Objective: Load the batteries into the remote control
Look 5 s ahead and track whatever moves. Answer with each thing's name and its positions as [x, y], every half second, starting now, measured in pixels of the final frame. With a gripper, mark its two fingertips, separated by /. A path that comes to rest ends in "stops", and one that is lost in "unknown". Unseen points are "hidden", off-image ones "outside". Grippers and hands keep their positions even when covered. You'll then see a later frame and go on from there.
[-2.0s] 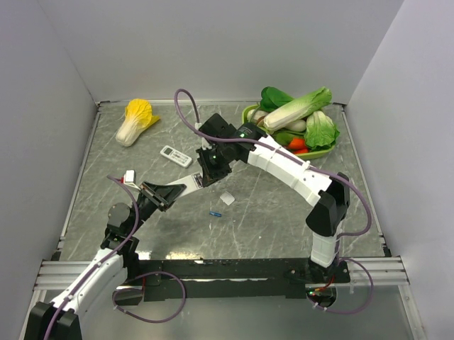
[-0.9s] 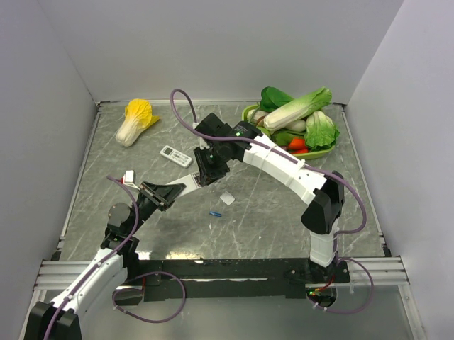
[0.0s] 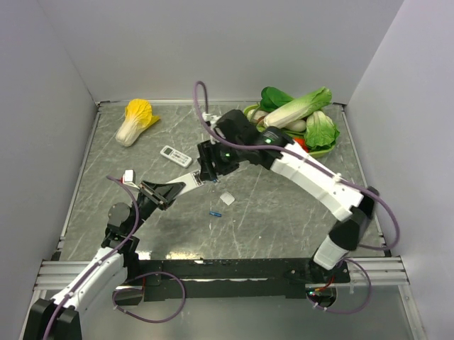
robot's right gripper: [202, 178]/[214, 172] [214, 182]/[221, 176] [208, 188]/[213, 181] [205, 190]/[210, 184] [203, 192]/[209, 185] [203, 187]/[210, 181] [204, 188]/[209, 183] [204, 190]/[209, 185] [203, 192]/[208, 187] [204, 191]/[209, 187] [206, 188]/[213, 179]

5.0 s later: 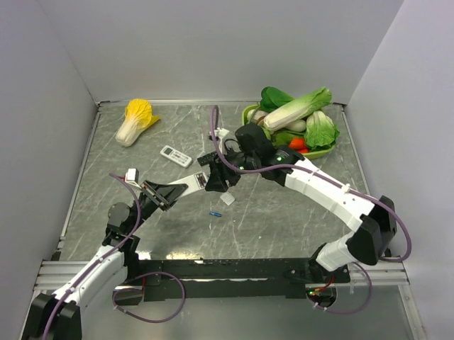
robot's right gripper: [206, 188]/[213, 180] [206, 192]/[212, 182] [202, 187]/[208, 180] [206, 190]/[211, 183] [204, 189]/[209, 182] stops

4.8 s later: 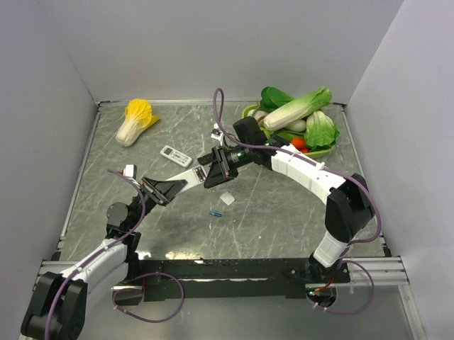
white remote control with battery compartment: [186, 181] [189, 178] [193, 177] [194, 177] [194, 177] [194, 178] [194, 177] [194, 176] [194, 176] [192, 171] [188, 163]
robot's left gripper: [186, 181]/[186, 180] [188, 179]/[188, 179] [191, 177]/[191, 176] [191, 178]/[191, 177] [192, 178]/[192, 178] [192, 179]/[192, 178] [192, 179]/[192, 178] [192, 178]/[192, 178] [193, 176]/[193, 177] [187, 170]/[188, 169] [187, 166]/[187, 162]
robot's right gripper: [205, 185]/[206, 185] [207, 184]/[208, 184] [212, 191]/[214, 190] [217, 180]/[224, 175] [212, 173]/[216, 168] [210, 177]/[213, 174] [210, 177]/[211, 176] [208, 176]/[211, 174] [207, 174]/[209, 172] [208, 170]/[208, 170] [202, 167]/[203, 167]

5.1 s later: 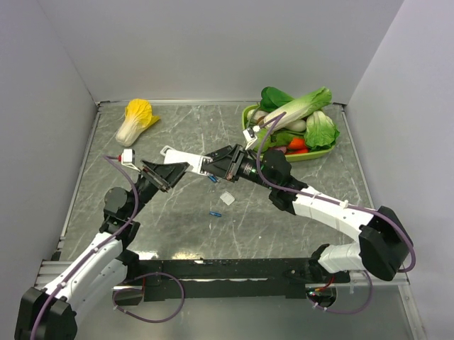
white remote control with battery compartment: [188, 162] [187, 166] [185, 166] [187, 181] [188, 195] [189, 197] [191, 198] [197, 185] [202, 171] [206, 167] [204, 164]
small white battery cover: [227, 198] [227, 198] [227, 198] [227, 198] [227, 198] [227, 198] [228, 197] [228, 173] [223, 159] [213, 155] [212, 162]
robot's left gripper: [187, 166]/[188, 162] [188, 162]/[188, 160] [186, 162]/[186, 161] [185, 185]/[187, 183] [188, 193]/[189, 190] [189, 196]/[190, 194] [191, 196]/[192, 194] [199, 180]/[199, 178] [204, 168]/[204, 166] [207, 164]/[207, 162] [207, 162]/[207, 159]
robot's right gripper: [203, 166]/[203, 166] [201, 171]/[202, 172] [210, 176]/[218, 178] [229, 186]/[238, 181] [231, 194]/[237, 190] [230, 198]/[234, 195] [233, 195]/[233, 195] [235, 163]/[235, 163] [229, 156]/[229, 156] [217, 153]/[217, 153] [216, 159]/[216, 159]

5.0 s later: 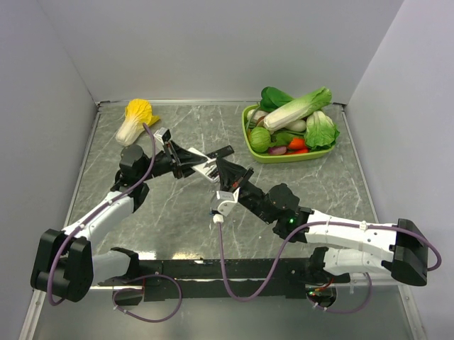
small white battery cover: [211, 162] [213, 164] [214, 165] [214, 166] [214, 170] [216, 170] [216, 171] [216, 172] [216, 173] stops
robot's right gripper: [216, 158]/[216, 158] [217, 160]/[217, 160] [218, 162]/[218, 162] [217, 164]/[217, 164] [218, 168]/[218, 168] [220, 173]/[221, 172] [220, 177]/[221, 173] [219, 181]/[221, 173] [219, 184]/[221, 171] [216, 187]/[221, 165] [222, 197]/[230, 167]

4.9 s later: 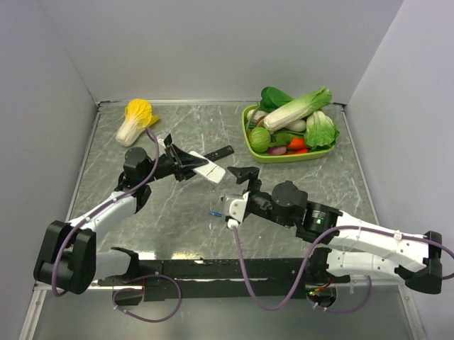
robot's right gripper: [221, 197]/[227, 169] [227, 187]/[240, 160] [218, 194]/[229, 171] [212, 189]/[225, 166] [212, 190]/[225, 168] [213, 192]/[224, 173] [214, 191]/[223, 175] [216, 188]/[222, 177] [214, 188]/[220, 179] [213, 187]/[220, 179] [213, 184]/[219, 177]

